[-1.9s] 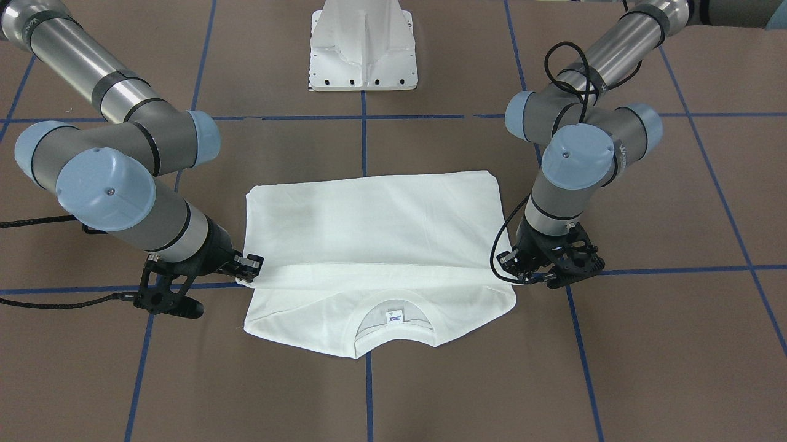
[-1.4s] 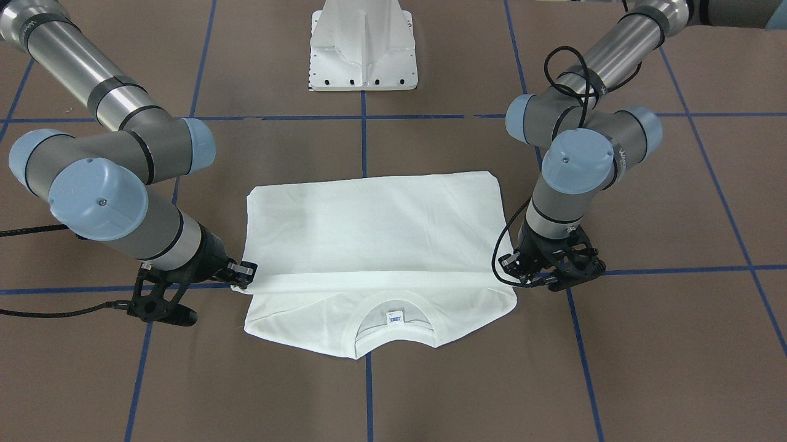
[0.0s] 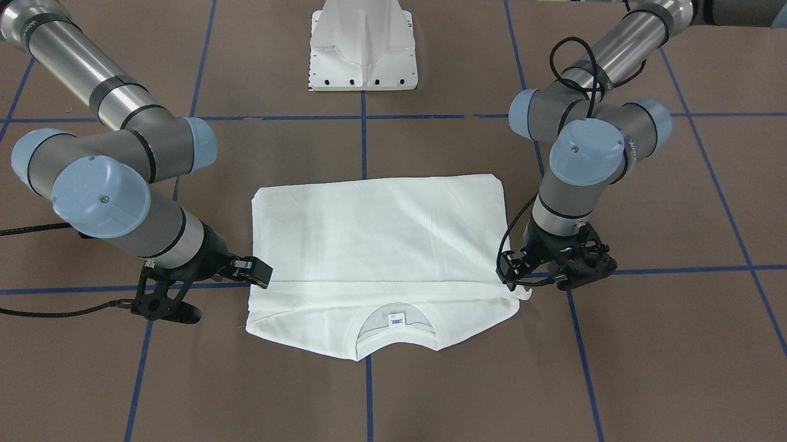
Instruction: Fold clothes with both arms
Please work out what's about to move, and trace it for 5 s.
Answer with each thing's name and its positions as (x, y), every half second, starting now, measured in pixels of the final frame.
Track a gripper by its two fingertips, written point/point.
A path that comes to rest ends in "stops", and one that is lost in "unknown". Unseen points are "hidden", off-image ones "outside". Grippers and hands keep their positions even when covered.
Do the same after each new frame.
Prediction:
white T-shirt: (381, 260) (381, 260) (381, 260) (381, 260) (380, 259) (377, 257) (356, 237) (322, 204) (288, 171) (273, 157) (272, 157)
robot's left gripper: (549, 275)/(512, 286) (560, 262)/(516, 276) (567, 250)/(522, 264) (569, 250)/(524, 264) (570, 250)/(525, 264) (572, 250)/(526, 265) (574, 251)/(528, 266) (576, 250)/(530, 265) (571, 243)/(524, 257) (562, 236)/(515, 248) (519, 215)/(473, 222)
robot's right gripper: (263, 282)/(224, 276) (267, 230)/(224, 226) (279, 204)/(239, 202) (281, 201)/(245, 198) (279, 199)/(253, 197) (268, 191)/(267, 191) (235, 170)/(234, 170) (198, 128)/(197, 128) (220, 67)/(219, 67) (232, 44)/(225, 45) (257, 52)/(223, 56)

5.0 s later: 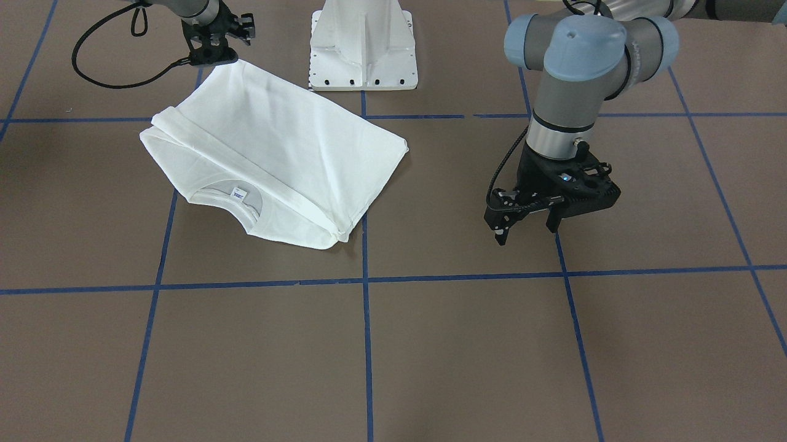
white T-shirt: (272, 157) (272, 157) (272, 157) (272, 157) (272, 157) (272, 157) (272, 157) (290, 168) (313, 181) (335, 200) (357, 232)
robot's left gripper: (517, 214)/(471, 221) (443, 160)/(402, 166) (417, 137)/(381, 145) (410, 138)/(376, 148) (408, 132)/(376, 142) (408, 137)/(379, 146) (404, 147)/(389, 153) (393, 147)/(392, 147) (417, 175)/(416, 175) (468, 233)/(467, 234) (478, 294)/(477, 295)
robot's right gripper: (257, 52)/(222, 57) (223, 74)/(181, 80) (204, 74)/(162, 83) (202, 74)/(159, 83) (201, 75)/(159, 83) (201, 78)/(158, 86) (199, 78)/(156, 86) (197, 79)/(155, 87) (195, 82)/(153, 88) (195, 86)/(153, 91) (195, 89)/(153, 94)

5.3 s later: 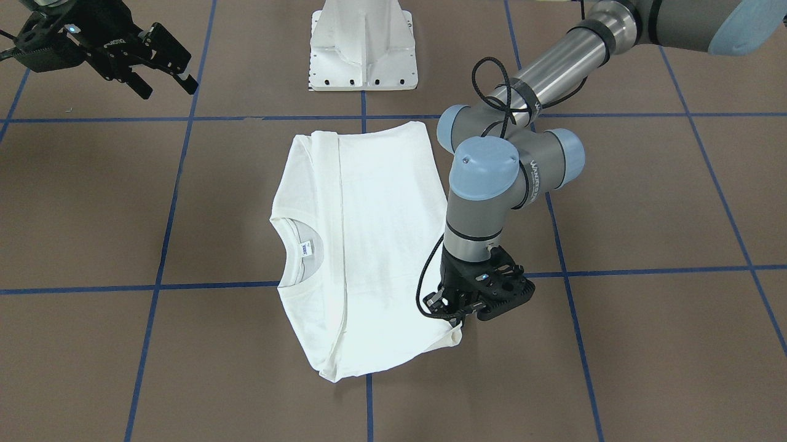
robot's left gripper: (457, 323)/(456, 324) (464, 344)/(446, 351) (494, 331)/(448, 345) (537, 279)/(494, 286) (555, 227)/(514, 232) (555, 217)/(514, 222) stops
robot's right gripper: (194, 91)/(151, 96) (193, 99)/(151, 102) (208, 112)/(164, 115) (275, 138)/(229, 142) (331, 154)/(288, 161) (348, 146)/(310, 158) (347, 142)/(312, 155) (347, 144)/(312, 156) (346, 144)/(312, 157) (344, 147)/(311, 159) (339, 149)/(304, 161)

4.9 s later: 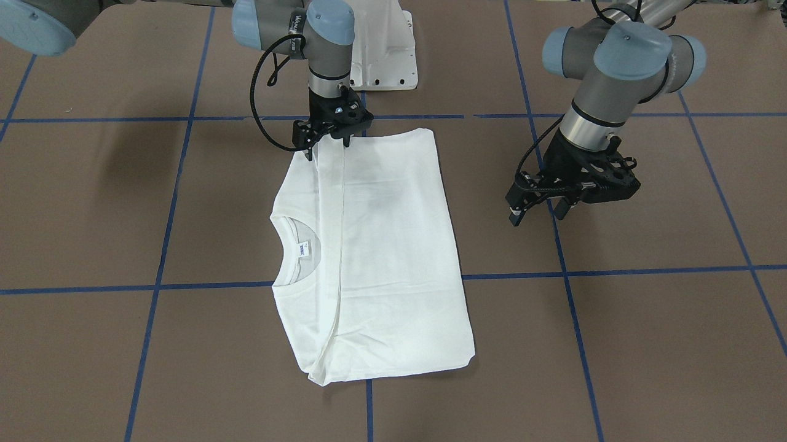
robot's left gripper: (553, 217)/(512, 222) (550, 216)/(508, 220) (547, 217)/(505, 220) (540, 211)/(498, 215) (472, 166)/(435, 170) (436, 137)/(405, 145) (434, 126)/(403, 136) (437, 129)/(408, 140) stops
robot's right gripper: (341, 148)/(307, 160) (325, 151)/(289, 164) (304, 153)/(267, 166) (299, 151)/(259, 164) (303, 140)/(261, 153) (303, 133)/(260, 145) stops

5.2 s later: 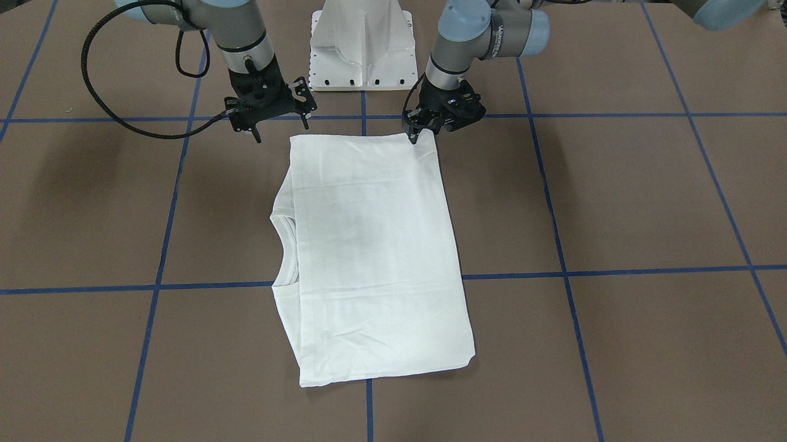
robot's right gripper: (304, 128)/(261, 141) (305, 127)/(262, 139) (305, 126)/(261, 138) (303, 126)/(260, 139) (307, 126)/(263, 134) (322, 126)/(282, 122) (323, 141)/(287, 129) (326, 149)/(292, 136) stops

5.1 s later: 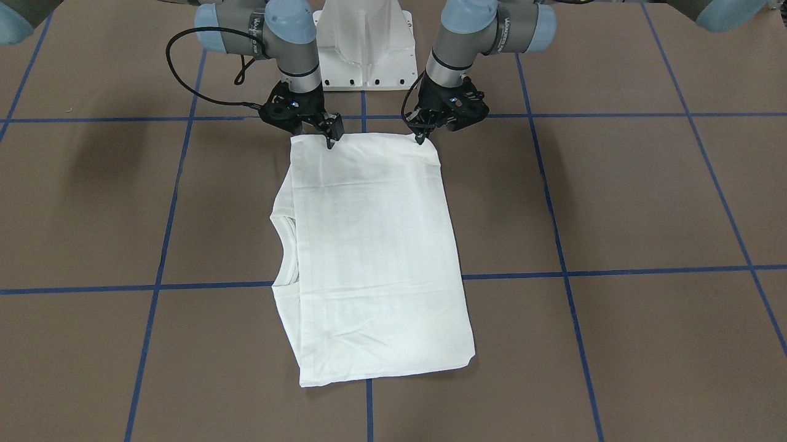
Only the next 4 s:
white T-shirt: (373, 259) (373, 259) (373, 259) (372, 259) (372, 259) (371, 259) (371, 253) (371, 232) (370, 194)
robot's left gripper: (420, 143)/(419, 143) (420, 143)/(419, 143) (420, 143)/(419, 143) (420, 142)/(419, 143) (420, 143)/(419, 143) (420, 143)/(419, 143) (418, 132)/(417, 132) (420, 103)/(418, 104) (414, 66)/(413, 67)
robot's right gripper: (329, 147)/(296, 134) (331, 150)/(298, 136) (327, 153)/(294, 139) (326, 155)/(296, 142) (323, 155)/(303, 147) (321, 153)/(318, 152) (323, 147)/(321, 146) (317, 122)/(315, 121) (324, 87)/(321, 86)

